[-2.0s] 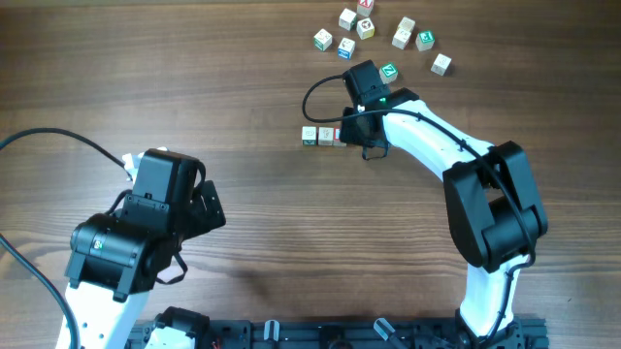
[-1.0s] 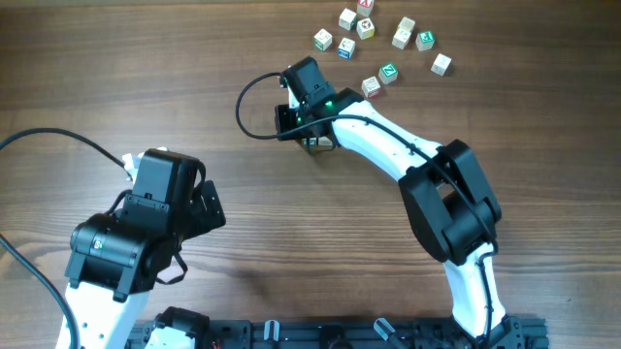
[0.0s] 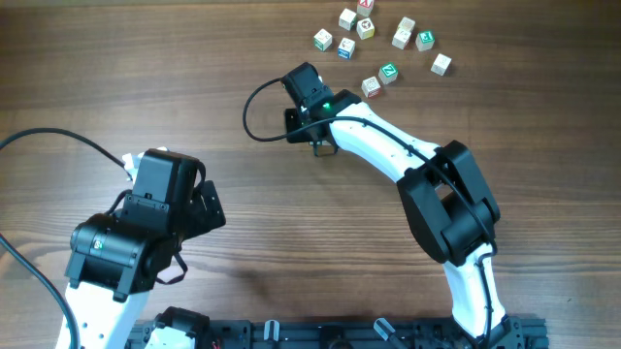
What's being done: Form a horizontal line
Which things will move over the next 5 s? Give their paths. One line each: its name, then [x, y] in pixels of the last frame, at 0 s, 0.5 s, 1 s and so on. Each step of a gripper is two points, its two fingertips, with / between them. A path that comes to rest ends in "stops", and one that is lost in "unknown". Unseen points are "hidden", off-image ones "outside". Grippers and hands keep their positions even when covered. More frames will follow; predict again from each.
right gripper: [302, 137]/[306, 135] [302, 134]/[306, 132] [303, 136]/[307, 134] [305, 131]/[309, 129] [323, 121]/[327, 120] [335, 124]/[340, 123] [344, 128]/[349, 127] [341, 133]/[345, 132] [322, 136]/[327, 134] [304, 138]/[308, 136] [297, 134]/[300, 132]

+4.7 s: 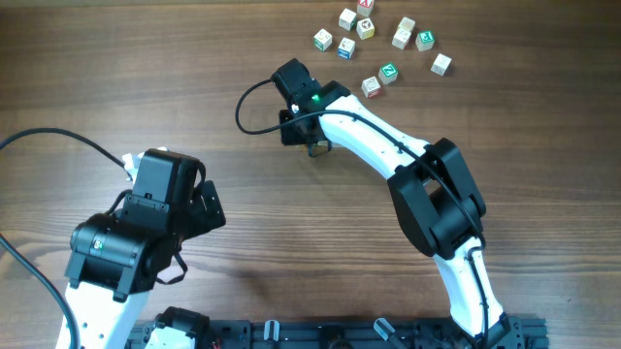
right gripper: [298, 139]/[302, 137] [296, 131]/[300, 129] [294, 124]/[298, 122] [382, 89]/[398, 88] [360, 90]/[373, 88] [313, 99]/[318, 97] [315, 105]/[320, 103] [316, 112]/[322, 110] [343, 121]/[348, 119] [364, 131]/[369, 130] [354, 136]/[359, 136]

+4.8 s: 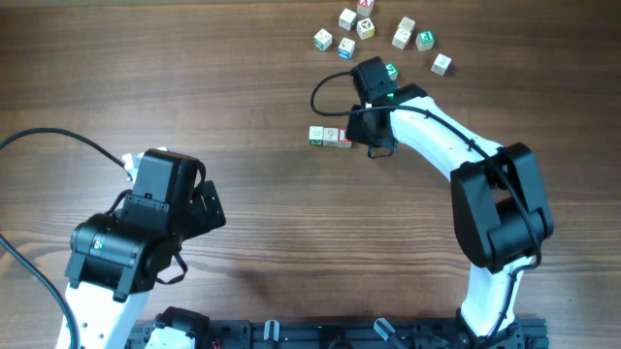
right gripper: [355, 137]/[360, 137] [353, 136]/[358, 136] [350, 135]/[355, 135] [367, 110]/[380, 111] [396, 69]/[422, 72] [478, 84]/[536, 98] [527, 108]/[585, 136] [524, 128]/[572, 156] [511, 147]/[549, 172] [498, 167]/[525, 188] [481, 169]/[530, 184]

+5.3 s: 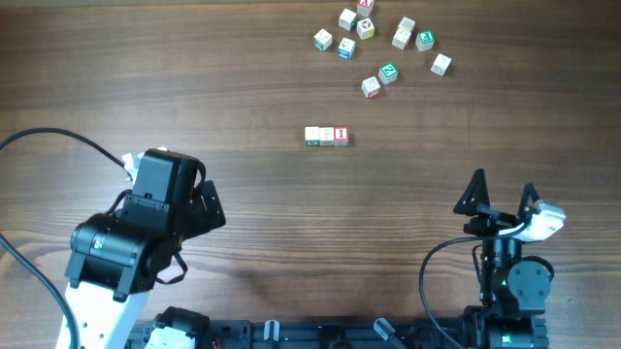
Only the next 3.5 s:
left gripper: [159, 175]/[211, 182] [159, 175]/[211, 182] [109, 168]/[168, 169] [120, 203]/[173, 188] [138, 195]/[190, 181] [150, 189]/[201, 177] [153, 188]/[205, 178] [157, 187]/[209, 179]

